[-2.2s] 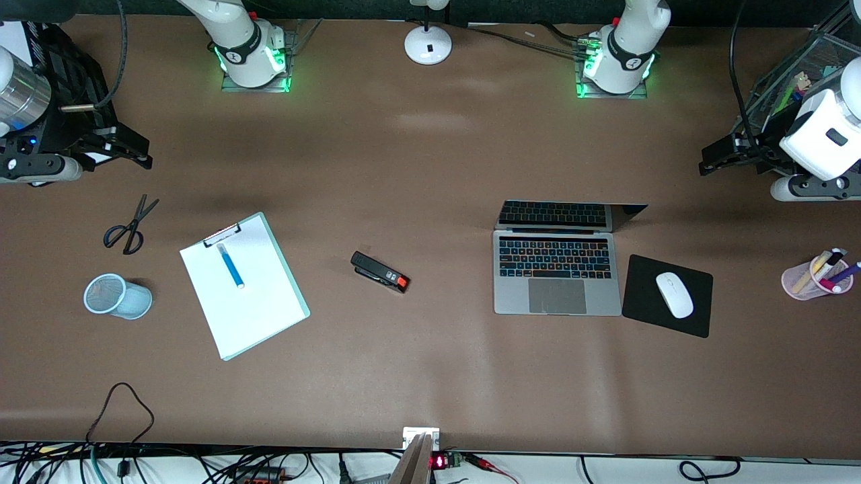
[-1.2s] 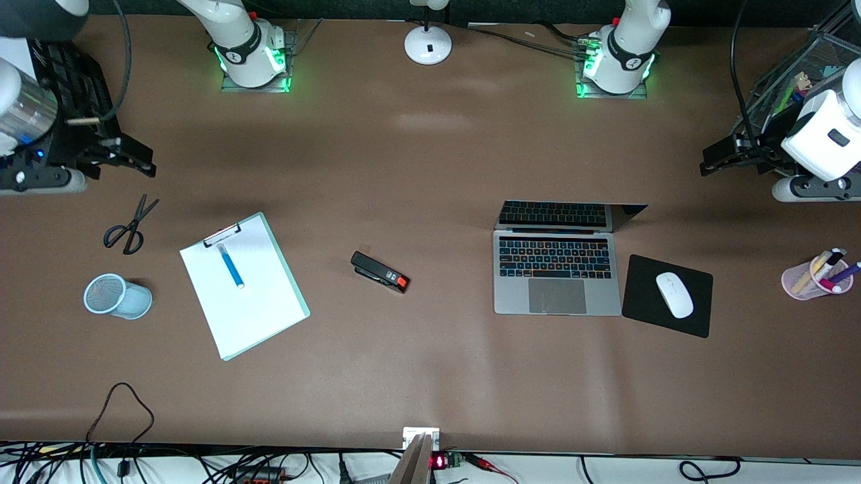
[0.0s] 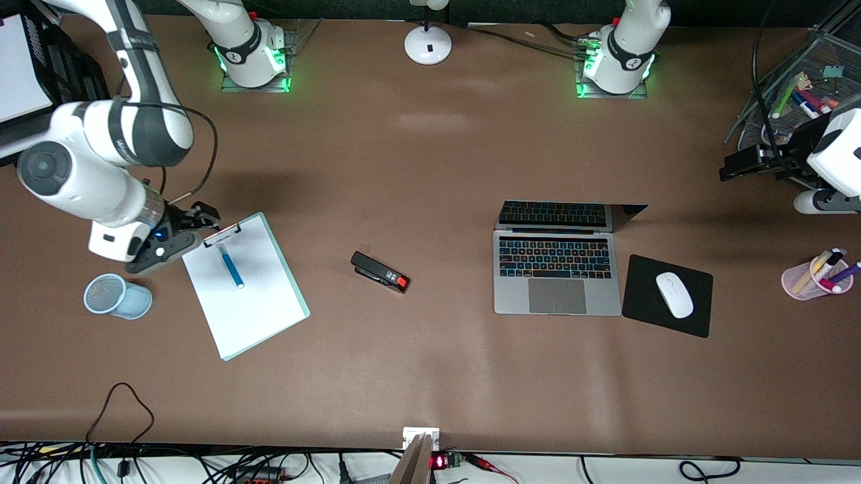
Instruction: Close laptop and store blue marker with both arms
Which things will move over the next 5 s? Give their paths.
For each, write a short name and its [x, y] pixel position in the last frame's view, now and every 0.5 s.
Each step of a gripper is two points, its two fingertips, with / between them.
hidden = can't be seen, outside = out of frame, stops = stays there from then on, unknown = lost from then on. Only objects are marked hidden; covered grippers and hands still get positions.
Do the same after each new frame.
blue marker: [230, 265] [230, 265] [230, 265] [230, 265] [230, 265] [222, 266] [188, 270] [154, 274] [117, 274] [79, 272] [69, 285]
robot's left gripper: [723, 175]/[774, 174] [706, 173]/[755, 174] [693, 165]/[703, 166] [616, 154]/[616, 154] [571, 180]/[571, 180] [566, 197]/[566, 197] [572, 229]/[572, 229] [569, 263]/[570, 263] [555, 287]/[555, 287] [554, 302]/[555, 302] [557, 305]/[558, 305]
robot's right gripper: [177, 250]/[215, 231] [209, 266]/[232, 249] [222, 276]/[238, 265] [228, 279]/[243, 269] [230, 283]/[243, 274] [233, 284]/[239, 281] [222, 290]/[228, 286] [174, 288]/[180, 283] [133, 283]/[139, 277] [84, 281]/[90, 274] [73, 298]/[80, 291]

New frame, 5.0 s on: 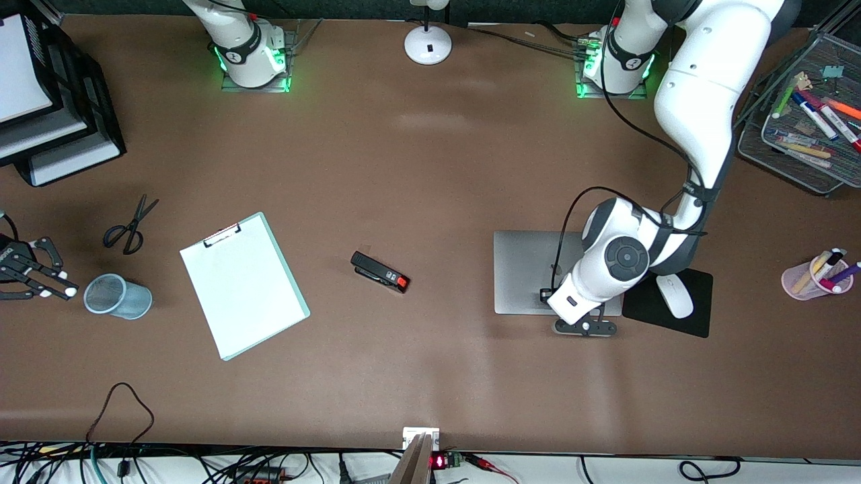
blue marker: [67, 285] [101, 288] [110, 292] [119, 298] stops
robot's left gripper: [557, 305]/[557, 305] [583, 285]/[583, 285] [603, 246]/[603, 246] [651, 214]/[651, 214] [677, 170]/[691, 172] [717, 173]/[770, 179] [729, 173]/[783, 179] [728, 166]/[783, 173] [731, 163]/[786, 170] [741, 163]/[797, 168] [740, 165]/[795, 170]
robot's right gripper: [73, 297]/[79, 290] [103, 297]/[108, 290] [111, 295]/[116, 288] [85, 308]/[110, 273] [80, 308]/[107, 269] [73, 287]/[106, 252] [71, 241]/[116, 219] [68, 188]/[121, 180] [94, 155]/[147, 153] [89, 142]/[144, 140] [74, 149]/[130, 149]

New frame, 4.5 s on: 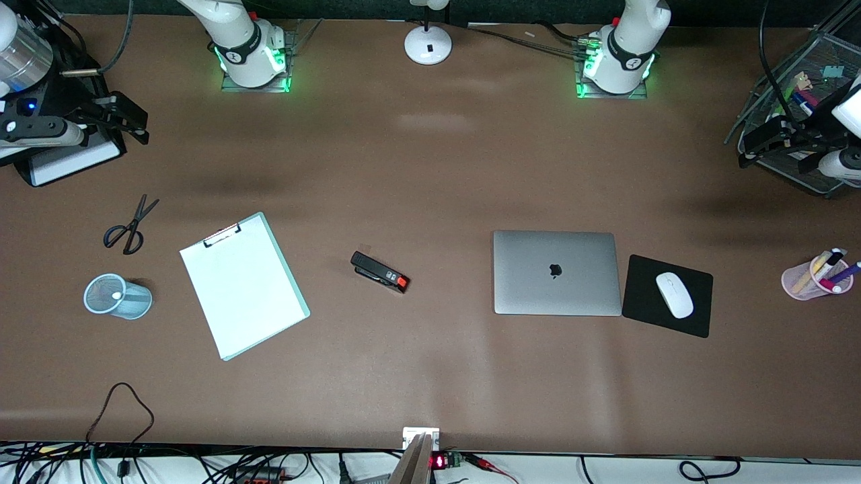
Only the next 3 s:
robot's right gripper: [88, 142]/[143, 140] [73, 149]/[129, 149] [68, 148]/[124, 149] [62, 147]/[118, 147] [70, 147]/[124, 147] stops

